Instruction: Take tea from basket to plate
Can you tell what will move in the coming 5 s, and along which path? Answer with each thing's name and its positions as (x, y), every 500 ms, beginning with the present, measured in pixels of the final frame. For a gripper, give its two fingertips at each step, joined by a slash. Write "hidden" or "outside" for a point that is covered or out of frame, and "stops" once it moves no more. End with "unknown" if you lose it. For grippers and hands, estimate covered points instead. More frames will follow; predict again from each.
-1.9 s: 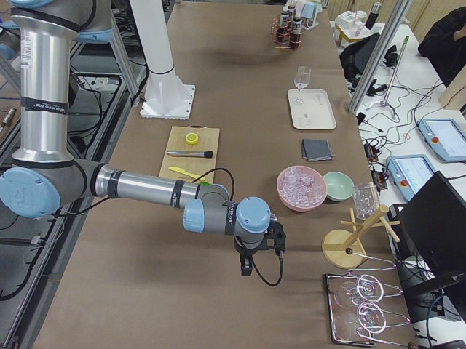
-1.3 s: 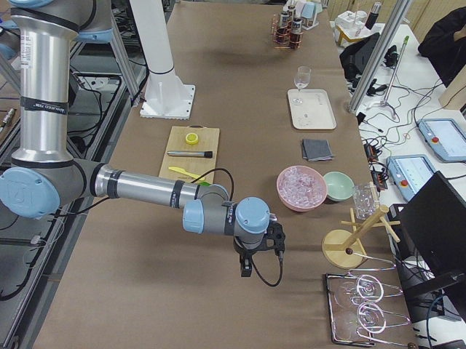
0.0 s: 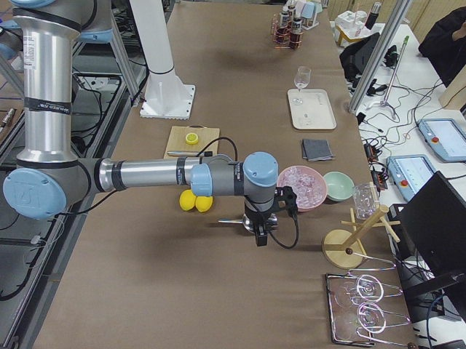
robot's right gripper: (255, 216)/(260, 241) (255, 192)/(263, 215) (252, 169)/(265, 189) (256, 164)/(270, 182) (267, 149)/(279, 168) (267, 147)/(278, 166) (265, 153)/(274, 172) stops

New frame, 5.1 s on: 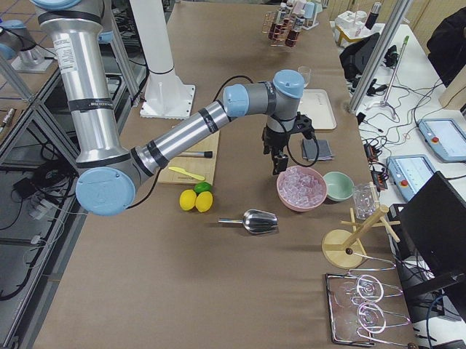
tea bottle: (295, 31) (296, 32) (297, 33) (297, 36) (295, 43) (291, 50) (287, 58) (285, 65) hidden hidden hidden
copper wire basket: (282, 28) (284, 30) (287, 31) (288, 34) (283, 42) (277, 50) (272, 59) (267, 68) (263, 78) (260, 84) (258, 90)
tea bottle: (277, 23) (280, 24) (282, 25) (282, 29) (278, 36) (271, 45) (266, 55) (261, 65) (255, 72) (253, 78) (252, 84)
tea bottle: (287, 20) (291, 20) (296, 19) (297, 21) (291, 28) (284, 37) (278, 48) (273, 56) (269, 62) hidden hidden
robot's left gripper: outside outside outside outside (289, 4)/(285, 4) (282, 10)/(278, 11) (276, 18)/(272, 19) (270, 28)/(266, 29) (268, 38)/(264, 38) (263, 43)/(259, 44) (260, 44)/(255, 45)
robot's right gripper: (266, 155)/(275, 174) (266, 155)/(275, 174) (267, 155)/(275, 175) (266, 154)/(273, 174) (266, 154)/(273, 174) (265, 153)/(271, 173) (263, 152)/(269, 172) (260, 147)/(266, 167) (259, 143)/(266, 162) (263, 134)/(270, 153) (272, 119)/(276, 138)

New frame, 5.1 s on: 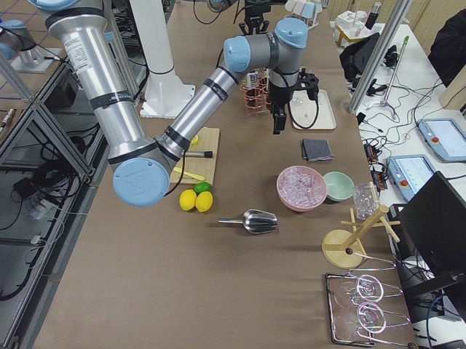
copper wire basket: (257, 91) (237, 90) (239, 96) (241, 99) stops
tea bottle: (251, 86) (230, 87) (230, 93) stops
robot's left gripper: (258, 45)/(254, 45) (250, 48)/(246, 48) (243, 53)/(238, 53) stops
robot's right gripper: (273, 115)/(276, 134) (273, 103)/(274, 122) (270, 95)/(269, 113) (268, 92)/(267, 109) (270, 89)/(268, 106) (274, 77)/(270, 93) (275, 71)/(270, 83) (270, 75)/(265, 86) (265, 78)/(260, 88) (260, 76)/(255, 86) (255, 77)/(250, 86)

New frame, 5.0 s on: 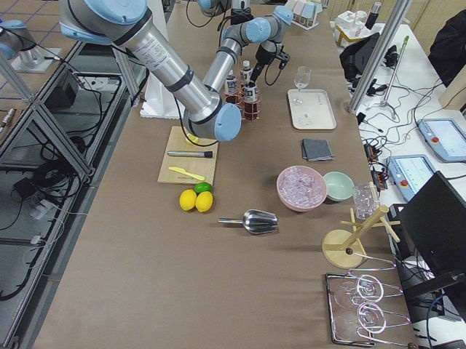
robot's right gripper: (255, 76)/(250, 86) (254, 78)/(249, 86) (251, 77)/(246, 84) (250, 78)/(246, 84) (250, 79)/(245, 85) (250, 79)/(246, 84) (250, 79)/(246, 84) (249, 80)/(247, 83) (249, 78)/(247, 81) (249, 75)/(246, 78) (248, 72)/(245, 75)

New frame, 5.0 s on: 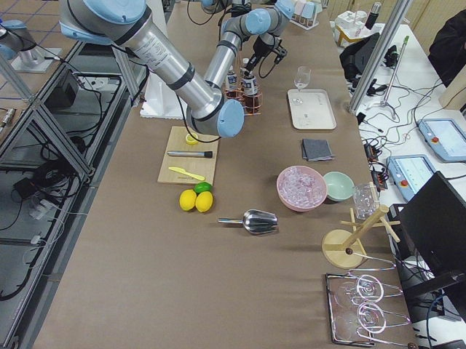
tea bottle: (250, 92) (251, 90) (252, 88) (253, 86) (255, 79) (258, 72) (265, 71) (275, 74) (287, 86) (299, 94) (310, 99)
copper wire basket: (243, 92) (243, 92) (244, 91) (244, 91) (245, 91) (245, 90) (246, 89) (246, 88) (251, 83) (258, 69) (265, 52)
tea bottle: (232, 87) (232, 86) (232, 86) (232, 85) hidden hidden hidden hidden (240, 73) (246, 62) (255, 45)
robot's left gripper: (241, 50)/(236, 50) (241, 49)/(237, 49) (241, 49)/(236, 48) (241, 49)/(236, 49) (240, 48)/(236, 48) (242, 46)/(237, 46) (242, 46)/(237, 45) (243, 44)/(239, 44) (249, 38)/(244, 38) (260, 29)/(256, 29) (271, 13)/(267, 13)
robot's right gripper: (248, 72)/(245, 75) (251, 73)/(248, 76) (254, 71)/(250, 74) (253, 66)/(250, 69) (255, 59)/(252, 62) (259, 49)/(255, 52) (267, 41)/(262, 45) (277, 48)/(272, 51) (285, 63)/(282, 68) (300, 79)/(300, 84) (316, 86)/(317, 92)

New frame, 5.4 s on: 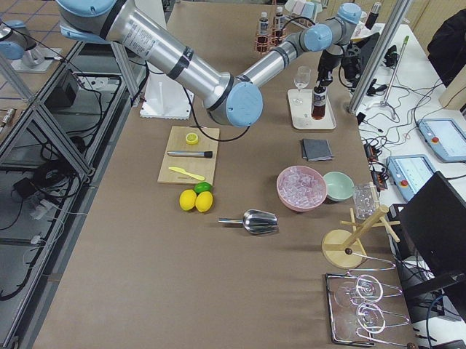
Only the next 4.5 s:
copper wire basket: (271, 39) (278, 33) (284, 28) (289, 27) (293, 26) (297, 27) (296, 30) stops
tea bottle: (263, 32) (270, 27) (278, 21) (282, 21) (286, 22) (289, 24) (288, 26) stops
tea bottle: (279, 26) (284, 21) (289, 17) (293, 16) (297, 17) (301, 18) (303, 21) stops
robot's left gripper: (276, 0)/outside outside outside outside outside outside outside outside outside outside
robot's right gripper: (318, 84)/(319, 89) (320, 85)/(322, 90) (319, 86)/(321, 91) (315, 88)/(317, 93) (314, 88)/(317, 93) (315, 86)/(319, 94) (315, 82)/(321, 94) (325, 79)/(332, 92) (331, 100)/(340, 113) (300, 132)/(308, 149)

